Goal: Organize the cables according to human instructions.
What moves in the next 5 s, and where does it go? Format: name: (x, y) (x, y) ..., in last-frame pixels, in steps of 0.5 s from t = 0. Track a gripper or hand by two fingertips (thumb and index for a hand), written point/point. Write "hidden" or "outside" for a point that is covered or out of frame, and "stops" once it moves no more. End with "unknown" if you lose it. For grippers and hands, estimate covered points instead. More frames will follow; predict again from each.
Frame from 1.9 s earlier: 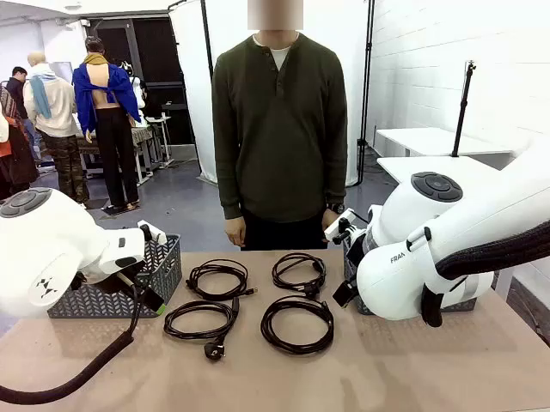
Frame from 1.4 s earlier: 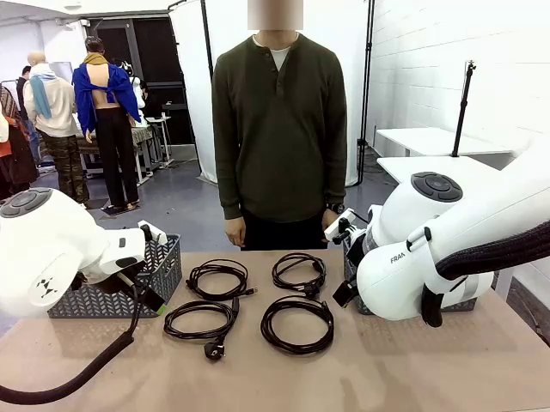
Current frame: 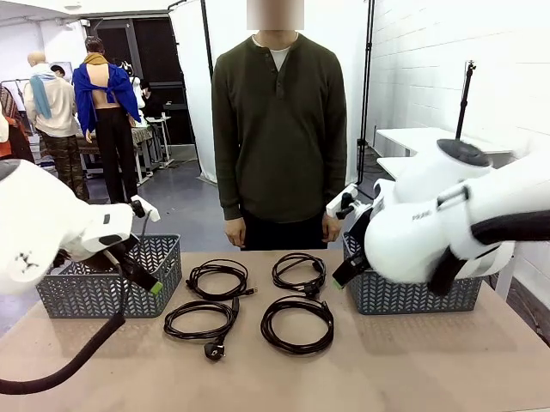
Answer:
hand on the left: (242, 240)/(242, 245) (242, 240)/(242, 245) (242, 240)/(242, 245) (244, 240)/(243, 245) (245, 240)/(244, 245) (250, 239)/(249, 245) (254, 236)/(254, 242) (252, 237)/(252, 242) (244, 240)/(244, 246) (236, 241)/(236, 247) (243, 241)/(243, 246)
hand on the right: (325, 234)/(325, 241) (324, 234)/(324, 241) (325, 234)/(325, 241) (327, 234)/(328, 241) (329, 233)/(331, 240) (373, 223)/(390, 226) (390, 222)/(408, 227) (392, 223)/(408, 228) (390, 223)/(408, 228) stops
robot's left gripper: (157, 288)/(134, 270) (128, 279)/(117, 259) (111, 279)/(106, 257) stops
robot's right gripper: (365, 265)/(338, 284) (386, 247)/(367, 266) (392, 248)/(377, 264) (393, 248)/(378, 264) (395, 248)/(379, 264) (395, 248)/(379, 264) (395, 248)/(379, 265) (395, 248)/(379, 265) (395, 248)/(379, 265) (395, 248)/(379, 265) (376, 256)/(353, 270)

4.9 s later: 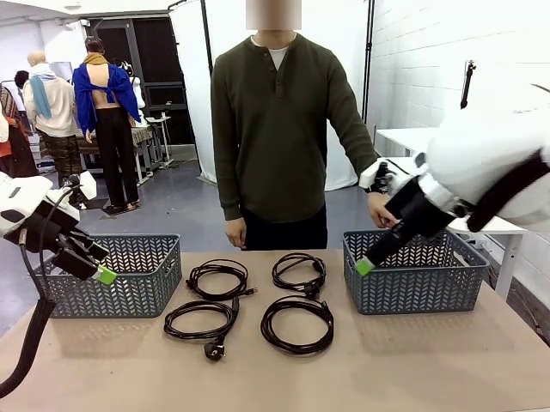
robot's right gripper: (383, 256)/(362, 271) (363, 249)/(334, 260) (361, 254)/(330, 265) (363, 257)/(328, 262) (354, 276)/(313, 275) (354, 282)/(313, 281) (354, 298)/(313, 296) (348, 307)/(309, 306) (347, 309)/(308, 307) (348, 309)/(308, 308) (346, 314)/(307, 313)

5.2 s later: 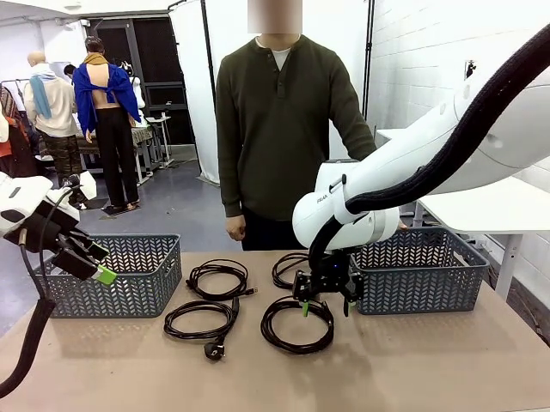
coiled black cable: (297, 324) (297, 324) (297, 324) (297, 324) (297, 324) (297, 323) (296, 323) (294, 321) (301, 307) (324, 282) (351, 268)
hand on the right: (388, 224)/(407, 228) (388, 224)/(407, 228) (388, 224)/(407, 228) (388, 224)/(407, 228) (388, 224)/(407, 228) (388, 224)/(407, 228) (388, 224)/(407, 228) (375, 225)/(390, 228) (331, 230)/(333, 238) stops
robot's right gripper: (345, 316)/(306, 316) (345, 317)/(307, 316) (345, 320)/(308, 318) (345, 324)/(308, 323) (338, 327)/(315, 327) (332, 327)/(327, 327) (330, 328)/(325, 328) (330, 322)/(325, 322) (336, 303)/(331, 303) (355, 266)/(350, 268) (372, 246)/(369, 248)

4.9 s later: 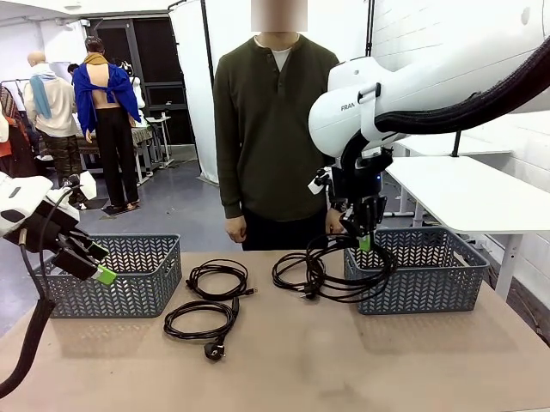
coiled black cable: (351, 268) (353, 267) (372, 257) (394, 247) (418, 237) (414, 235) (413, 235) (407, 235) (399, 240) (394, 248) (390, 256)
robot's right gripper: (370, 247)/(367, 249) (371, 246)/(368, 248) (373, 243)/(370, 245) (408, 224)/(406, 227) (420, 212)/(419, 215) (413, 211)/(413, 214) (412, 212)/(411, 214) (404, 209)/(404, 212) (393, 219)/(393, 221) (392, 226)/(392, 228) (392, 228)/(393, 233)

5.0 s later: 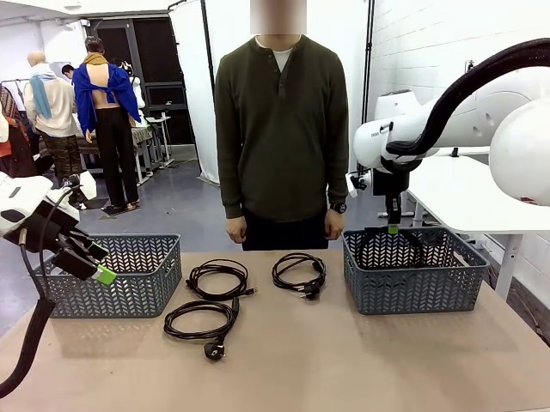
coiled black cable: (390, 256) (394, 255) (397, 254) (402, 254) (406, 252) stops
hand on the right: (327, 233)/(327, 239) (327, 233)/(327, 239) (327, 233)/(327, 239) (326, 233)/(326, 239) (326, 233)/(326, 239) (326, 233)/(326, 239) (327, 232)/(327, 238) (328, 232)/(328, 238) (328, 232)/(328, 238) (334, 233)/(334, 239) (356, 226)/(364, 230)
robot's right gripper: (392, 228)/(393, 233) (392, 219)/(393, 232) (393, 211)/(394, 226) (393, 211)/(395, 226) (393, 209)/(393, 224) (388, 204)/(382, 218) (380, 220)/(377, 238) (379, 234)/(381, 251) stops

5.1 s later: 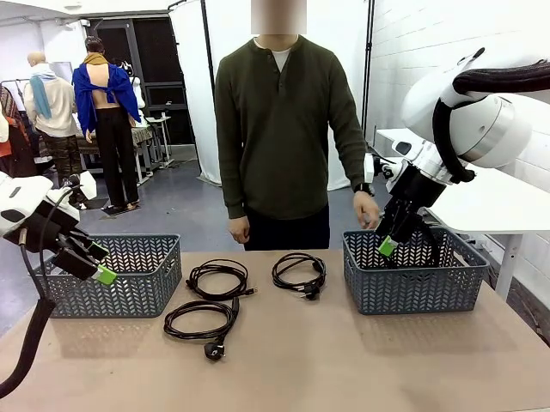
hand on the left: (247, 235)/(247, 240) (250, 232)/(250, 237) (258, 229)/(256, 234) (261, 229)/(260, 234) (254, 233)/(253, 238) (244, 237)/(243, 242) (243, 239)/(242, 245) stops
hand on the right: (362, 224)/(373, 227) (368, 225)/(384, 227) (371, 227)/(387, 230) (370, 227)/(387, 228) (382, 217)/(401, 222) (370, 223)/(383, 227) stops
robot's right gripper: (379, 236)/(382, 253) (379, 236)/(382, 253) (379, 236)/(382, 253) (379, 236)/(382, 253) (379, 236)/(382, 253) (379, 236)/(382, 253) (357, 229)/(358, 246) (343, 236)/(345, 253) (333, 237)/(333, 253) stops

